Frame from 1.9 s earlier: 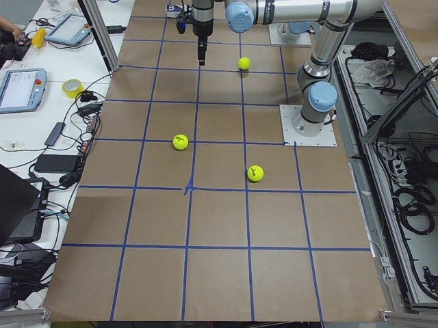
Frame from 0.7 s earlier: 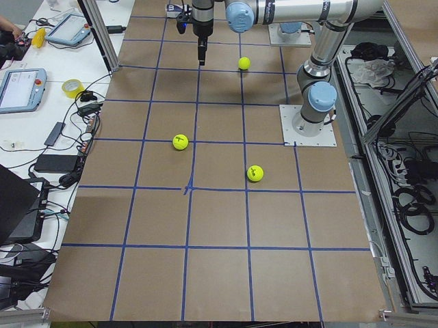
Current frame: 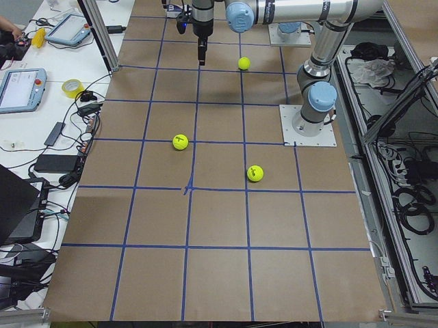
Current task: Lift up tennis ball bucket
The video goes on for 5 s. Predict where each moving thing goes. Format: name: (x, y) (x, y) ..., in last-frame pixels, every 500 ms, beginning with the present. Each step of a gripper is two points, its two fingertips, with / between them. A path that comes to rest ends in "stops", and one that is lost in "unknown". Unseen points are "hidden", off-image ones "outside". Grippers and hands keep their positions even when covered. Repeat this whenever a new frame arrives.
clear tennis ball can: (181, 12) (182, 11) (182, 11) (182, 14) (180, 26) (178, 39) (179, 54) (182, 63) (185, 67) (185, 69) (188, 70)
robot's left gripper: (202, 65)/(204, 51) (202, 66)/(204, 52) (202, 66)/(204, 52) (202, 66)/(204, 52) (202, 67)/(204, 53) (201, 66)/(203, 52) (198, 67)/(200, 53) (198, 67)/(200, 53) (198, 68)/(200, 53) (197, 69)/(199, 55) (186, 72)/(187, 55)
robot's right gripper: (166, 7)/outside (169, 15)/(168, 6) (168, 15)/(169, 7) (169, 13)/(171, 7) (166, 17)/(164, 10) (175, 45)/(165, 38) (184, 65)/(171, 61) (188, 77)/(174, 74) (190, 78)/(177, 74) (187, 52)/(172, 46) (192, 5)/outside

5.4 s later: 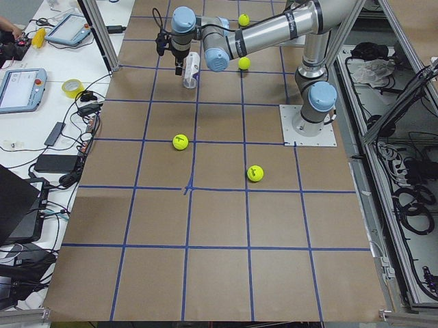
clear tennis ball can: (192, 70) (192, 70) (191, 70) (187, 70) (182, 69) (176, 68) (171, 69) (165, 70) stops
robot's left gripper: (177, 75)/(178, 57) (181, 81)/(181, 64) (186, 84)/(186, 68) (189, 83)/(188, 67) (185, 76)/(183, 69) (168, 61)/(168, 59) (159, 51)/(159, 51) (159, 54)/(159, 53) (163, 55)/(164, 52) (166, 51)/(168, 43) (169, 39)/(171, 27)

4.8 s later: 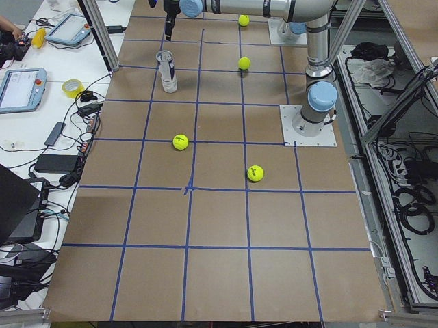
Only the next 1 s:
robot's left gripper: (169, 41)/(171, 28) (168, 45)/(172, 32) (178, 55)/(181, 42)

